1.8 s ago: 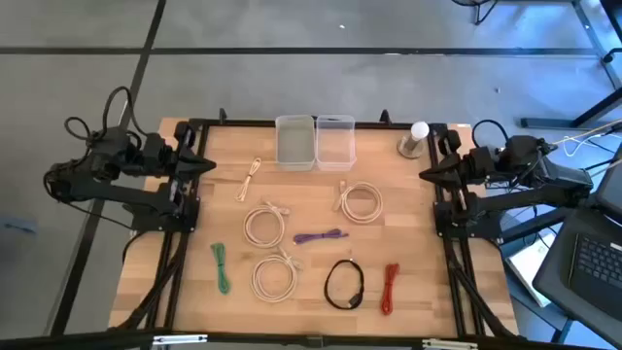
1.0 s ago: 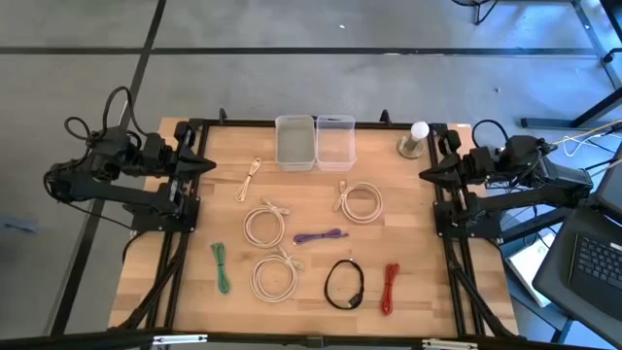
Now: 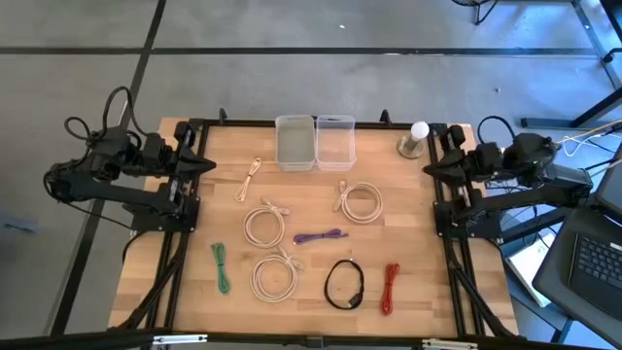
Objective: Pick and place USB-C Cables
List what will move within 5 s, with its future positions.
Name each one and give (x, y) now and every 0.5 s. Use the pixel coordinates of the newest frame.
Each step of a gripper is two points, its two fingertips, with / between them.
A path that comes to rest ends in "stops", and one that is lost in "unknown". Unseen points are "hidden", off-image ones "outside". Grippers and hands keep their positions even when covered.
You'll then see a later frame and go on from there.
thin white bundled cable: (248, 180) (248, 180) (248, 180) (248, 180) (248, 180) (261, 162) (274, 145) (285, 136) (294, 130) (295, 137) (295, 143)
robot's left gripper: (218, 165)/(218, 165) (223, 170)/(223, 171) (241, 177)/(241, 177) (245, 173)/(247, 175) (246, 176)/(252, 179) (246, 174)/(247, 175) (271, 144)/(271, 144) (292, 115)/(292, 115) (296, 127)/(296, 127) (296, 138)/(296, 138) (297, 145)/(297, 145)
robot's right gripper: (424, 170)/(423, 168) (411, 176)/(410, 174) (360, 200)/(359, 199) stops

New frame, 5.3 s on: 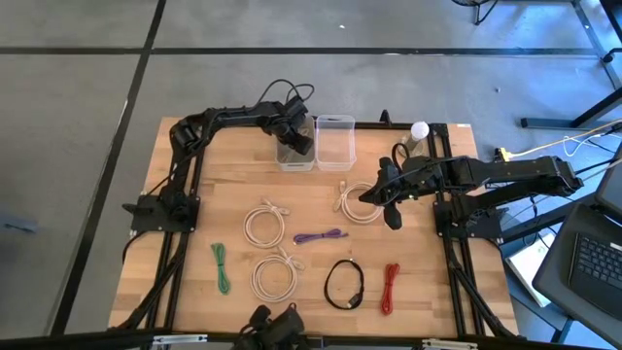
robot's left gripper: (296, 144)/(298, 146) (293, 136)/(297, 138) (255, 163)/(258, 168) (227, 209)/(233, 213) (234, 254)/(239, 255) (227, 272)/(233, 272) (212, 269)/(219, 269) (215, 263)/(221, 263) (224, 259)/(230, 259) (221, 266)/(227, 267) (216, 271)/(223, 272)

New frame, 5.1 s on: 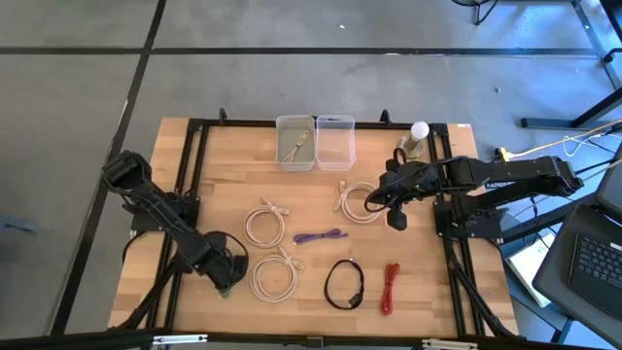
green bundled cable: (222, 272) (222, 274) (222, 275) hidden hidden (266, 191) (276, 147) (287, 125) (294, 135) stops
robot's left gripper: (217, 270)/(224, 271) (216, 271)/(223, 272) (214, 276)/(220, 276) (214, 274)/(220, 275) (219, 267)/(220, 267) (265, 223)/(265, 224) (290, 142)/(290, 142) (295, 131)/(296, 131) stops

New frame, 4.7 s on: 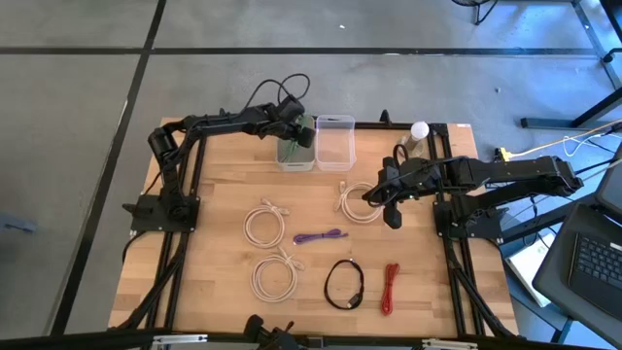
purple bundled cable: (321, 236) (321, 236) (321, 236) (321, 236) (321, 236) (321, 236) (321, 236) (321, 236) (315, 203) (304, 149) (297, 120)
robot's left gripper: (298, 133)/(299, 133) (296, 137)/(297, 137) (297, 147)/(299, 148) (295, 139)/(303, 144) (298, 143)/(304, 154) (289, 211)/(291, 223) (308, 225)/(309, 237) (311, 233)/(312, 244) (309, 237)/(309, 239) (311, 189)/(311, 190) (286, 121)/(287, 122)
robot's right gripper: (363, 199)/(363, 198) (363, 199)/(363, 198) (363, 199)/(363, 198) (365, 200)/(365, 199) (363, 240)/(362, 239) (367, 240)/(366, 239) (384, 223)/(383, 221) (386, 222)/(386, 221) (385, 220)/(385, 218) (384, 214)/(384, 213) (379, 212)/(379, 211)

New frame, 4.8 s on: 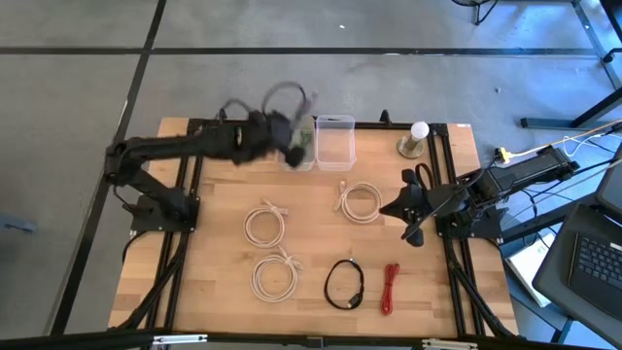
purple bundled cable: (298, 116) (295, 125) (292, 135) (291, 143) (294, 145) stops
robot's left gripper: (292, 132)/(292, 132) (290, 128)/(291, 129) (292, 142)/(293, 142) (289, 149)/(289, 149) (292, 155)/(294, 156) (290, 152)/(298, 155) (304, 141)/(310, 147) (285, 185)/(290, 196) (285, 197)/(290, 209) stops
robot's right gripper: (380, 212)/(380, 211) (379, 212)/(379, 211) (381, 213)/(381, 211) (381, 213)/(381, 211) (381, 214)/(381, 212) (382, 214)/(382, 212) (386, 214)/(386, 213) (396, 267)/(396, 266) (384, 278)/(384, 276) (391, 253)/(389, 252) (392, 271)/(382, 263)

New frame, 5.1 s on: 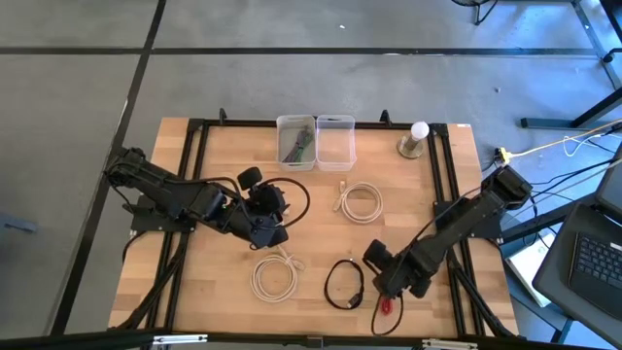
red bundled cable: (389, 289) (389, 289) (389, 289) (388, 269) (387, 249) (381, 226) (369, 207) (354, 200) (340, 185) (329, 160) (317, 136)
robot's left gripper: (284, 194)/(289, 204) (284, 194)/(288, 205) (284, 195)/(288, 205) (286, 200)/(290, 210) (286, 196)/(290, 207) (331, 193)/(332, 206) (353, 195)/(349, 211) (353, 192)/(350, 208) (353, 191)/(351, 204) (353, 191)/(352, 193) (333, 155)/(333, 157)
robot's right gripper: (394, 277)/(383, 268) (394, 291)/(384, 282) (395, 294)/(385, 286) (387, 288)/(385, 287) (389, 248)/(389, 246) (375, 224)/(376, 222) (367, 207)/(367, 205) (350, 196)/(350, 194) (341, 198)/(341, 196) (343, 197)/(344, 183) (376, 174)/(387, 156)

